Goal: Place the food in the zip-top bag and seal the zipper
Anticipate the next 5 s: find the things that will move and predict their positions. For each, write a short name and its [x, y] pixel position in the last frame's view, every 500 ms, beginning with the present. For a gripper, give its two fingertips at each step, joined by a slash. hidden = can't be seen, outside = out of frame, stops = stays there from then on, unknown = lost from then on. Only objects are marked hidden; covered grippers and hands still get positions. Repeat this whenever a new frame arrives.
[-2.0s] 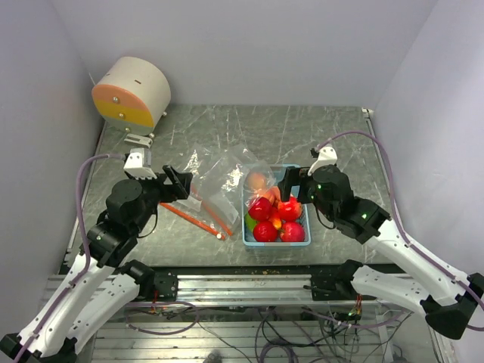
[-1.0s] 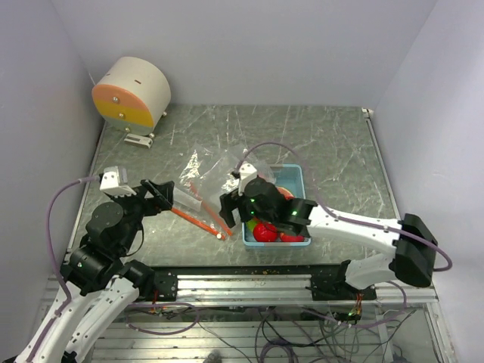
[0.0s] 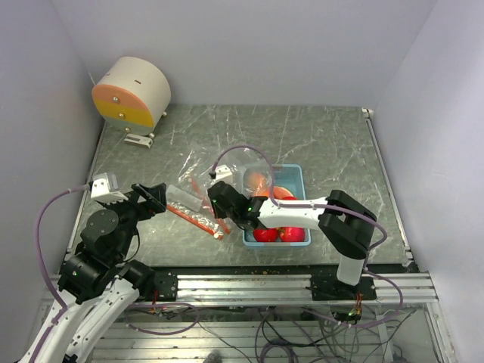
clear zip-top bag with orange zipper: [209, 194] [209, 194] [209, 194] [211, 191] [213, 188] [213, 176] [214, 165] [205, 160] [199, 159] [199, 158] [200, 154]
clear zip-top bag with orange zipper: [233, 188] [232, 187] [232, 187] [233, 186] [233, 185] [234, 181] [235, 176] stops
robot's left gripper: [139, 189]/[163, 183] [140, 189]/[163, 183] [141, 189]/[164, 183] [140, 190]/[163, 184] [140, 191]/[163, 185] [144, 195]/[167, 188] [172, 205]/[187, 200] [189, 204]/[201, 198] [149, 197]/[160, 186] [140, 203]/[152, 192] [140, 204]/[152, 192]
robot's right gripper: [214, 206]/[220, 203] [203, 217]/[212, 209] [197, 234]/[208, 220] [199, 225]/[201, 223] [209, 215]/[210, 214] [215, 199]/[216, 198] [226, 174]/[227, 173] [212, 182]/[230, 173] [210, 196]/[227, 181] [196, 188]/[213, 172] [204, 180]/[219, 167]

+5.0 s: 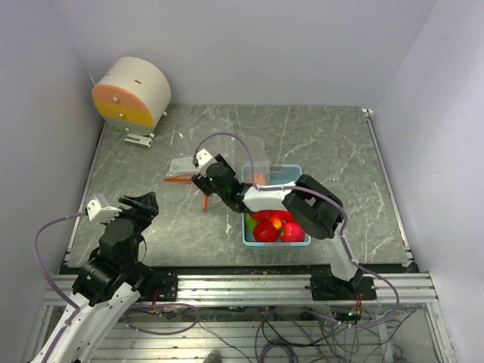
clear zip-top bag with orange zipper: [200, 154] [200, 153] [200, 152] [196, 157] [196, 157] [196, 158] [196, 159] [197, 163] [195, 165] stops
robot's left gripper: [140, 204]/[152, 192] [140, 204]/[152, 192] [157, 201]/[174, 189] [185, 188]/[196, 181] [195, 177]/[205, 172] [195, 181]/[204, 176] [197, 182]/[205, 178] [203, 173]/[203, 173] [196, 159]/[196, 159] [198, 174]/[198, 174] [200, 174]/[200, 174]
robot's right gripper: [204, 180]/[219, 167] [217, 170]/[218, 170] [215, 168]/[216, 168] [214, 177]/[215, 177] [214, 179]/[215, 179] [214, 178]/[215, 178] [214, 177]/[215, 177] [219, 182]/[220, 182] [209, 186]/[220, 179] [204, 178]/[215, 171] [200, 187]/[211, 179]

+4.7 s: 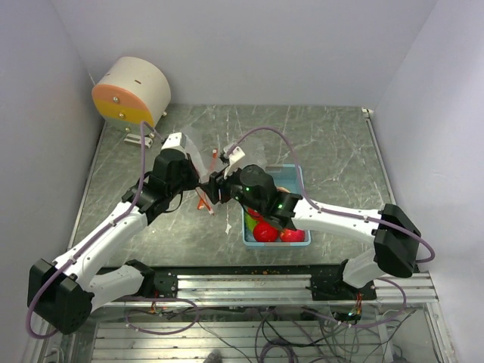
clear zip-top bag with orange zipper: [194, 168] [195, 168] [197, 167] [198, 166] [202, 167] [205, 177] [208, 188] [207, 192] [199, 188] [192, 184] [192, 192]
robot's left gripper: [199, 174]/[199, 174] [200, 174]/[200, 174] [201, 176]/[201, 176] [202, 177]/[202, 177] [181, 180]/[181, 180] [177, 187]/[177, 187] [186, 194]/[186, 194] [188, 191]/[188, 191] [190, 191]/[190, 191] [178, 184]/[178, 184] [165, 182]/[165, 182]
robot's right gripper: [200, 185]/[211, 177] [200, 187]/[211, 180] [212, 173]/[219, 170] [200, 172]/[209, 168] [230, 159]/[234, 159] [213, 194]/[218, 193] [219, 196]/[235, 192] [229, 196]/[250, 190] [207, 199]/[225, 193] [211, 176]/[231, 173] [215, 179]/[236, 175]

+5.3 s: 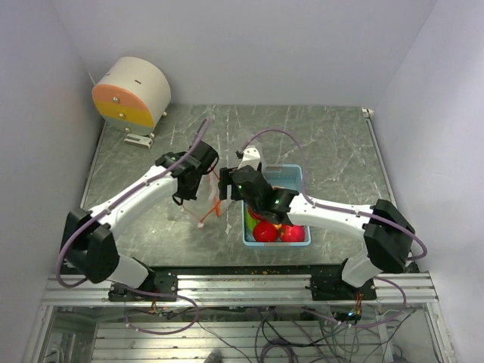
red apple: [260, 209] [260, 209] [260, 209] [260, 209] [260, 209] [232, 203] [216, 195] [215, 190] [213, 196] [187, 209] [187, 209]
robot's left gripper: [181, 196]/[181, 196] [188, 196]/[188, 196] [190, 195]/[190, 195] [189, 196]/[189, 196] [189, 197]/[189, 197] [191, 197]/[191, 197] [193, 196]/[193, 196] [203, 200]/[203, 200] [209, 202]/[209, 202] stops
robot's right gripper: [220, 183]/[242, 179] [232, 189]/[254, 184] [247, 200]/[274, 194] [247, 211]/[272, 205] [250, 208]/[272, 203] [221, 204]/[237, 193] [204, 205]/[217, 194] [203, 189]/[221, 181] [209, 191]/[234, 179] [247, 193]/[275, 189] [274, 202]/[303, 202]

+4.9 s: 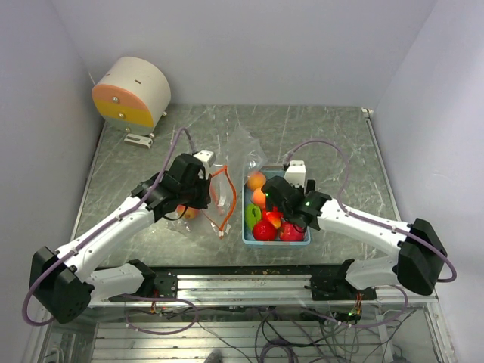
clear zip-top bag with orange zipper: [197, 203] [195, 203] [195, 203] [194, 203] [194, 201] [198, 201] [206, 197] [203, 199] [200, 200] [198, 200] [202, 198]
red tomato: hidden hidden hidden [223, 195] [218, 193] [218, 199] [212, 197] [208, 195] [203, 194] [203, 193] [199, 196]
red tomato: [265, 231] [265, 231] [265, 231] [265, 231] [265, 231] [265, 231] [265, 231] [265, 230] [265, 228] [232, 193] [217, 189]
robot's right gripper: [273, 200]/[302, 200] [277, 206]/[302, 207] [260, 200]/[284, 196] [213, 204]/[229, 191] [208, 197]/[231, 184] [220, 199]/[245, 184] [252, 214]/[280, 204] [253, 231]/[278, 222] [258, 226]/[273, 221] [227, 194]/[242, 186] [211, 191]/[227, 184]

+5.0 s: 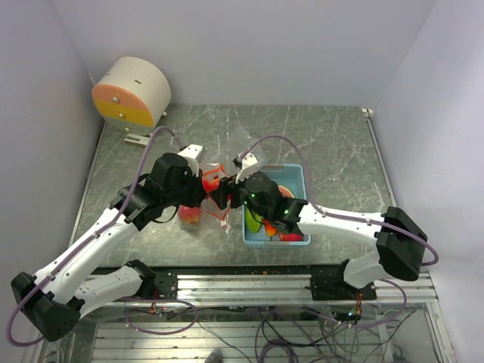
red apple: [190, 213] [198, 221] [196, 222] [196, 222] [196, 222] [196, 222] [196, 223] [193, 223] stops
red tomato: [216, 189] [210, 201] [213, 204] [212, 204] stops
red-orange pear-shaped fruit: [271, 224] [271, 224] [271, 224] [271, 225] [264, 215] [248, 192] [224, 194] [209, 212] [204, 221] stops
robot's right gripper: [212, 191]/[227, 184] [208, 182]/[233, 170] [247, 202]/[275, 196] [261, 219]/[286, 215] [265, 221]/[281, 218] [245, 187]/[260, 181] [214, 192]/[226, 184] [212, 188]/[236, 175] [261, 220]/[290, 216] [276, 233]/[304, 233] [274, 232]/[296, 231]

